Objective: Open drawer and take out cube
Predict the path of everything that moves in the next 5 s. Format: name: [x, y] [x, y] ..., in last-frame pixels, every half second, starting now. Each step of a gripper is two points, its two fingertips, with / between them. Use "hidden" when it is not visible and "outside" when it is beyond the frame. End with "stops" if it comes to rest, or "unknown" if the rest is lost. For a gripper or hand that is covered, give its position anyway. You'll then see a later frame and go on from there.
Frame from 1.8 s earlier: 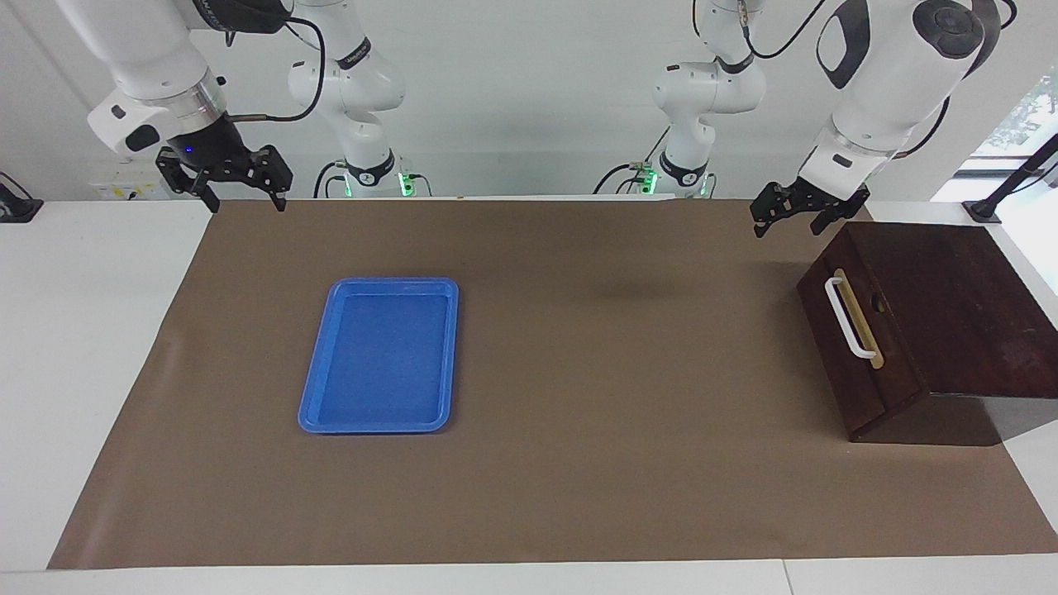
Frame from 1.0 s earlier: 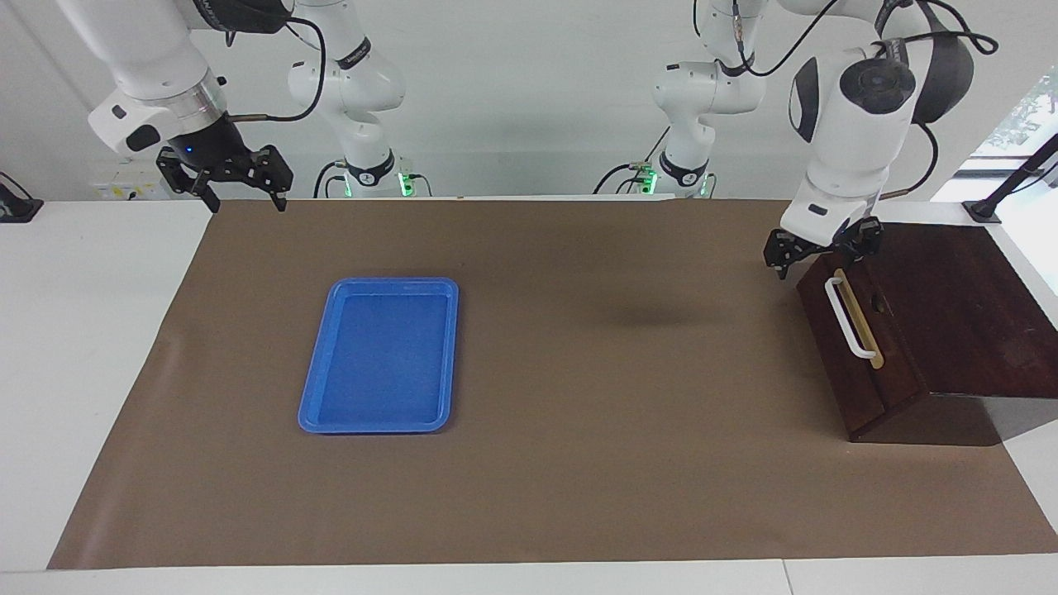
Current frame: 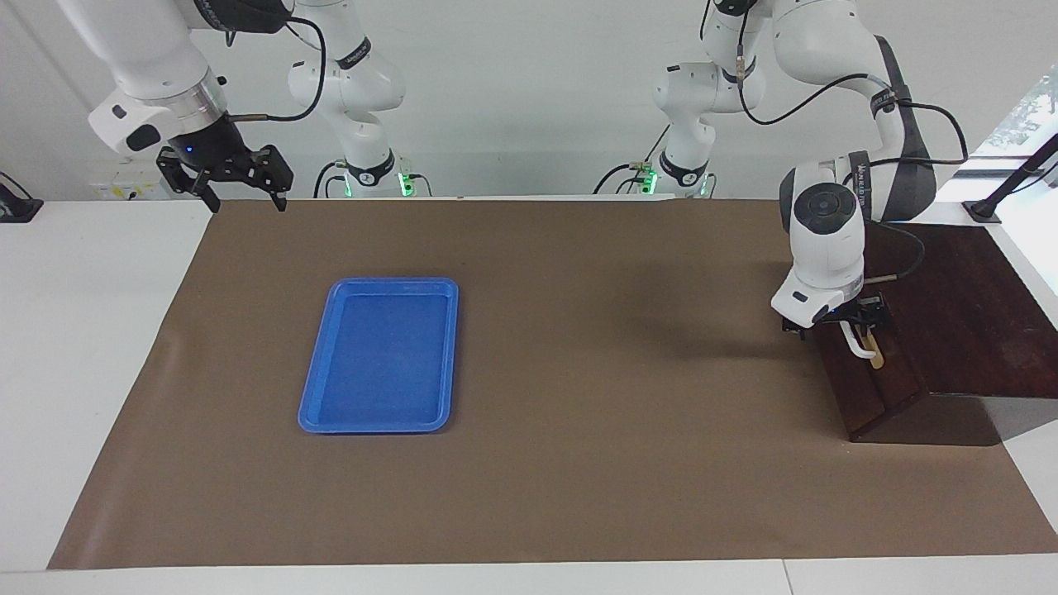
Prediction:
wooden drawer with white handle: [914, 324] [914, 324] [906, 324] [876, 324] [848, 324] [838, 324] stops
yellow cube: hidden hidden hidden [853, 311] [824, 310] [813, 309] stops
robot's left gripper: [806, 336]/[863, 332] [806, 343]/[861, 340] [796, 344]/[851, 341] [761, 345]/[815, 346] [729, 342]/[781, 346] [725, 338]/[776, 343] [738, 314]/[797, 317] [799, 298]/[855, 289] [821, 302]/[839, 265] [845, 304]/[836, 261] [849, 315]/[835, 272]

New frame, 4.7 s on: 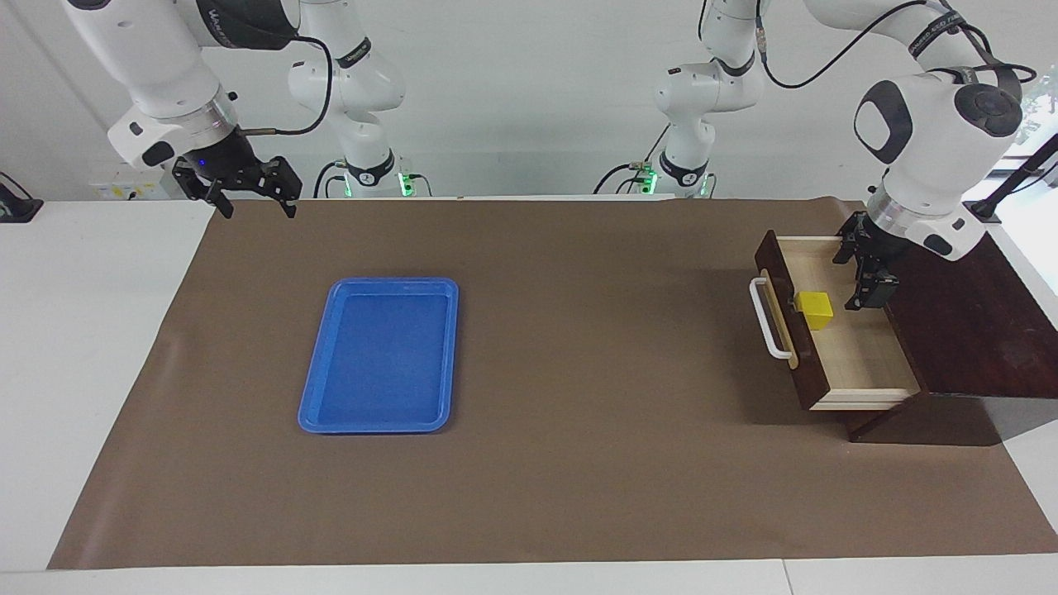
yellow cube: [813, 309] [813, 309] [813, 309] [813, 309] [813, 310] [821, 296] [765, 284] [675, 286] [658, 284] stops
robot's left gripper: [854, 306]/[841, 264] [850, 320]/[834, 278] [844, 332]/[828, 290] [835, 332]/[818, 290] [827, 326]/[818, 301] [845, 321]/[834, 296] [797, 297]/[787, 270] [688, 301]/[680, 275] [678, 298]/[669, 272] stops
robot's right gripper: [231, 213]/[290, 213] [237, 218]/[295, 218] [253, 231]/[307, 234] [256, 227]/[309, 229] [259, 227]/[312, 230] [298, 223]/[348, 230] [366, 211]/[407, 228] [463, 231]/[489, 258] [549, 254]/[563, 288] [595, 256]/[608, 292] [615, 272]/[626, 312]

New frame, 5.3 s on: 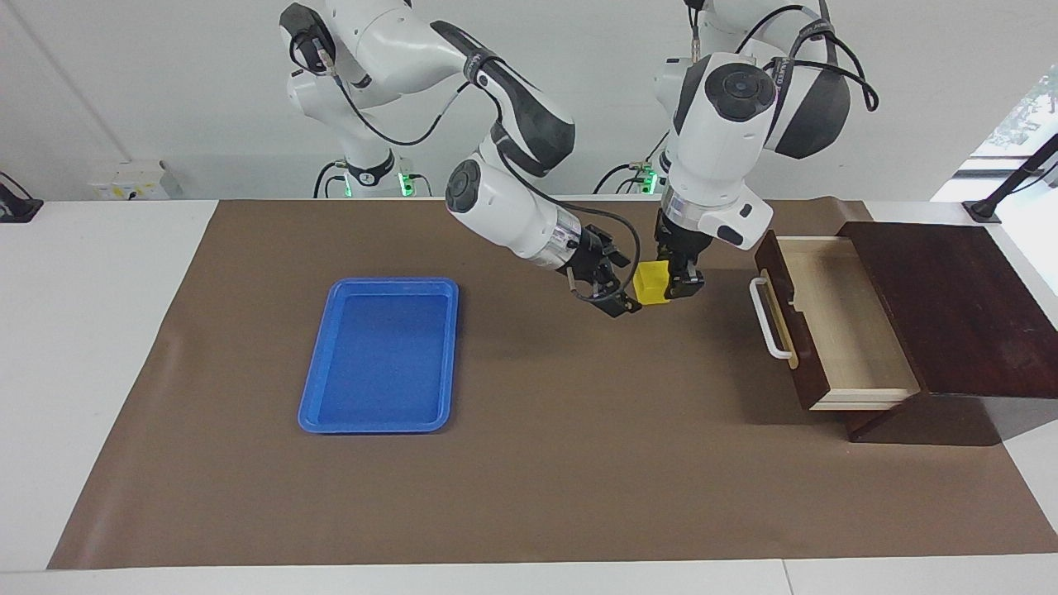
wooden drawer with white handle: [838, 324] [838, 324] [838, 324] [838, 324] [838, 324] [838, 324] [838, 324] [838, 324] [867, 323] [904, 324] [914, 324]
yellow cube: [653, 283] [650, 281] [650, 279] [650, 279] [650, 279] [646, 284] [544, 329] [437, 376] [421, 374] stops
robot's left gripper: [671, 296]/[662, 270] [667, 295]/[659, 270] [667, 295]/[659, 269] [667, 294]/[658, 268] [669, 298]/[658, 266] [686, 315]/[671, 271] [746, 331]/[737, 287] [786, 335]/[778, 293] [807, 337]/[799, 296] [870, 337]/[861, 296] [867, 336]/[860, 295]
robot's right gripper: [626, 266]/[636, 308] [632, 264]/[642, 306] [637, 262]/[648, 303] [641, 275]/[648, 303] [642, 277]/[648, 302] [638, 281]/[643, 306] [533, 335]/[532, 364] [437, 369]/[433, 398] [419, 368]/[418, 395] stops

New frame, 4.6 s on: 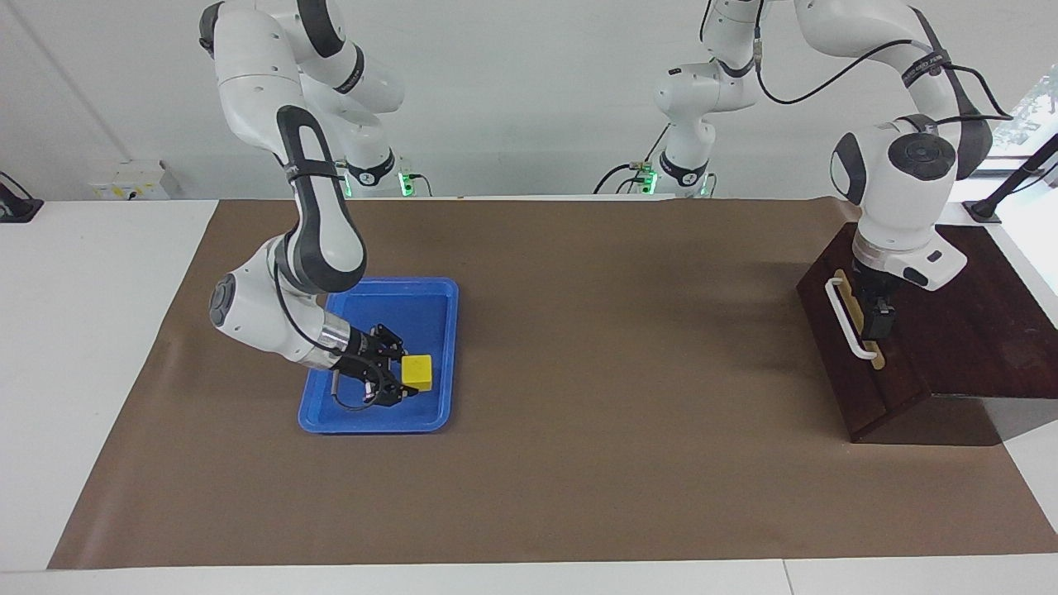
robot's left gripper: [870, 337]/[860, 296] [860, 335]/[855, 293] [827, 304]/[846, 269] [804, 274]/[848, 257] [773, 272]/[819, 260] [776, 237]/[827, 235] stops
robot's right gripper: [415, 367]/[415, 393] [412, 370]/[412, 394] [414, 366]/[414, 391] [416, 358]/[416, 395] [411, 355]/[410, 398] [381, 331]/[387, 372] [354, 274]/[380, 299] [284, 244]/[339, 246] [263, 235]/[321, 231] [246, 229]/[304, 228] [239, 227]/[298, 227]

